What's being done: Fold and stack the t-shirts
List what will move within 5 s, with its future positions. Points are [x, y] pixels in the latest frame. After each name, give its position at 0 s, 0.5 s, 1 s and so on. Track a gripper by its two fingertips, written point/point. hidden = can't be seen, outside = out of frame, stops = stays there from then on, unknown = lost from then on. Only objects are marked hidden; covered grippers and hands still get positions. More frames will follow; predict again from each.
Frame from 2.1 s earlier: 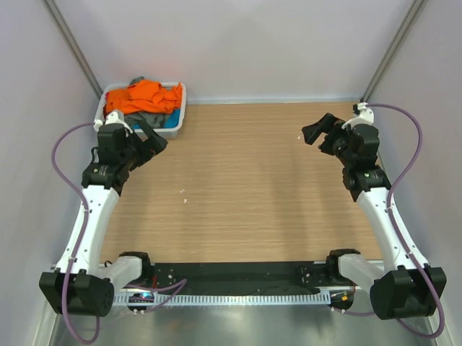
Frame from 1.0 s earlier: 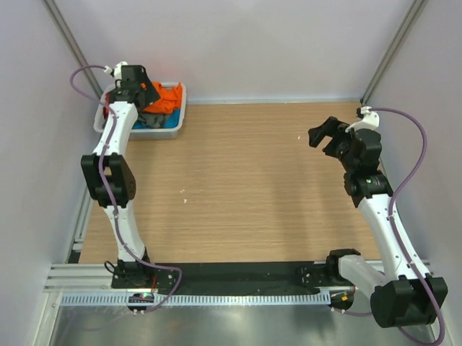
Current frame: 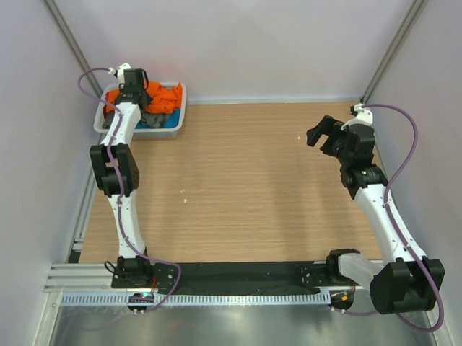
orange t-shirt: [144, 98] [158, 86] [222, 153] [239, 203] [244, 207] [245, 205] [247, 201] [260, 189] [264, 195] [264, 195] [260, 192]
robot's left gripper: [143, 101]/[144, 101] [157, 65]/[157, 65] [217, 107]/[217, 107] [244, 161]/[244, 161] [219, 178]/[246, 181] [195, 220]/[220, 218] [205, 218]/[228, 216] [211, 217]/[228, 214] [218, 213]/[232, 210] [220, 210]/[231, 206] [224, 206]/[224, 206]
robot's right gripper: [309, 131]/[332, 139] [299, 113]/[319, 118] [316, 121]/[338, 133] [309, 141]/[330, 152] [289, 155]/[310, 164] [244, 179]/[265, 176] [255, 170]/[255, 170] [281, 157]/[281, 157] [295, 173]/[295, 173] stops

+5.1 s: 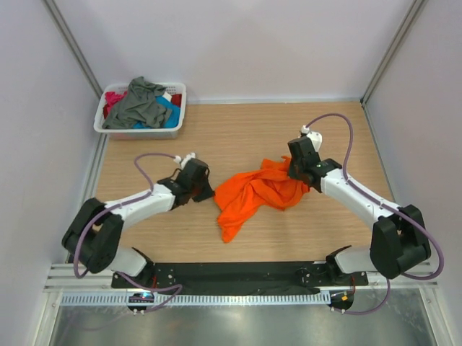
orange t-shirt: [259, 192] [249, 189] [248, 190] [248, 191] [244, 157] [241, 122] [241, 122] [231, 135] [221, 148] [222, 115] [228, 104]
robot's left gripper: [213, 193]/[213, 193] [191, 173]/[191, 173] [188, 183]/[188, 183] [188, 183]/[188, 183] [185, 169]/[185, 168] [157, 98]/[158, 98] [144, 98]/[144, 98] [155, 93]/[155, 93] [144, 109]/[144, 109] [143, 65]/[143, 65] [132, 58]/[132, 58]
robot's right gripper: [292, 171]/[295, 172] [289, 165]/[313, 173] [276, 161]/[296, 166] [277, 159]/[289, 161] [285, 136]/[286, 136] [327, 58]/[328, 59] [340, 57]/[340, 57] [324, 67]/[325, 67] [289, 87]/[289, 87] [297, 52]/[298, 52] [339, 26]/[339, 26]

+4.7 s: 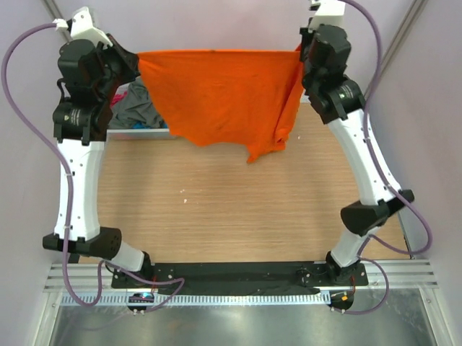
orange t-shirt: [222, 97] [234, 109] [245, 145] [234, 203] [232, 207] [232, 206] [232, 206] [232, 206] [232, 206] [231, 201] [222, 154]
robot's left gripper: [136, 55]/[136, 55] [129, 72]/[130, 72] [131, 107]/[131, 107] [155, 174]/[155, 174] [151, 179]/[151, 178] [151, 178]/[152, 178] [153, 178]/[153, 178] [154, 177]/[154, 177] [154, 177]/[154, 177] [154, 174]/[154, 174] [141, 104]/[141, 104]
robot's right gripper: [317, 34]/[317, 34] [342, 42]/[342, 42] [351, 70]/[352, 70] [291, 151]/[291, 151] [262, 154]/[284, 154] [295, 144]/[316, 153] [297, 163]/[310, 171] [291, 165]/[302, 174] [288, 165]/[295, 170] [291, 160]/[291, 160] [309, 88]/[309, 88]

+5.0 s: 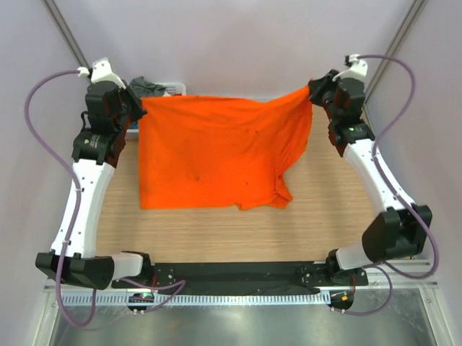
orange t-shirt: [221, 150] [252, 90] [243, 123] [245, 123] [257, 90] [260, 127] [257, 182] [256, 194] [256, 194] [256, 193] [257, 199]
robot's left gripper: [139, 100]/[140, 100] [113, 69]/[113, 69] [103, 69]/[103, 69] [149, 70]/[150, 70] [162, 50]/[162, 50] [174, 135]/[175, 135] [166, 176]/[188, 176] [147, 167]/[170, 156] [168, 183]/[171, 181] [175, 185]/[178, 184] [176, 179]/[179, 177]
robot's right gripper: [312, 82]/[312, 82] [378, 14]/[378, 14] [385, 27]/[385, 27] [338, 37]/[338, 37] [352, 14]/[352, 14] [341, 127]/[341, 127] [316, 172]/[342, 174] [321, 143]/[348, 151] [307, 163]/[315, 167] [305, 164]/[313, 169] [309, 174]/[318, 179]

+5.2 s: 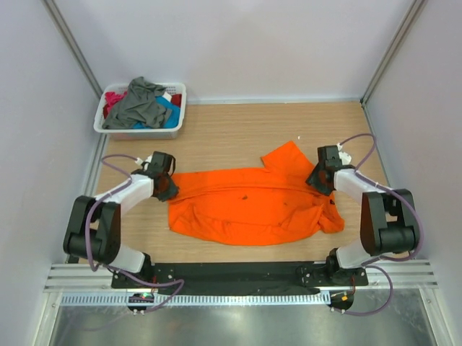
orange t-shirt: [258, 201] [258, 204] [258, 204] [258, 204] [258, 204] [258, 204] [258, 204] [258, 204] [258, 203] [251, 141] [259, 114]
robot's left gripper: [170, 196]/[174, 194] [154, 167]/[172, 158] [164, 180]/[179, 174] [166, 182]/[180, 177] [171, 176]/[176, 175] [175, 175]/[175, 175] [175, 175]/[175, 175] [175, 175]/[175, 174] [178, 173]/[178, 173] [161, 101]/[161, 101] [127, 74]/[128, 74]
robot's right gripper: [311, 184]/[320, 190] [310, 140]/[328, 150] [300, 142]/[320, 151] [300, 142]/[321, 151] [298, 145]/[319, 153] [291, 151]/[311, 155] [291, 148]/[307, 150] [292, 151]/[302, 151] [295, 149]/[295, 149] [321, 71]/[321, 71] [379, 29]/[379, 29]

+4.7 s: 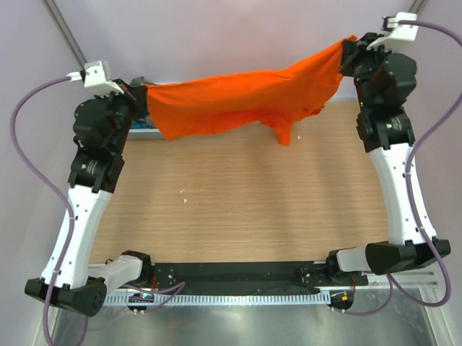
orange t-shirt: [250, 97] [268, 129] [286, 171] [266, 182] [256, 183] [254, 180] [253, 181] [253, 187] [254, 194] stops
robot's left gripper: [144, 85]/[144, 85] [109, 81]/[109, 81] [105, 104]/[105, 104] [168, 132]/[168, 132] [179, 125]/[179, 125] [174, 119]/[174, 119] [177, 125]/[178, 125] [175, 136]/[175, 136] [173, 147]/[174, 147] [174, 153]/[174, 153] [161, 151]/[180, 154]
robot's right gripper: [347, 41]/[347, 41] [414, 38]/[414, 38] [445, 74]/[445, 74] [340, 116]/[340, 116] [326, 115]/[326, 115] [325, 106]/[325, 106] [328, 116]/[328, 116] [326, 134]/[326, 134] [323, 154]/[323, 154] [320, 163]/[320, 163] [310, 163]/[331, 167]

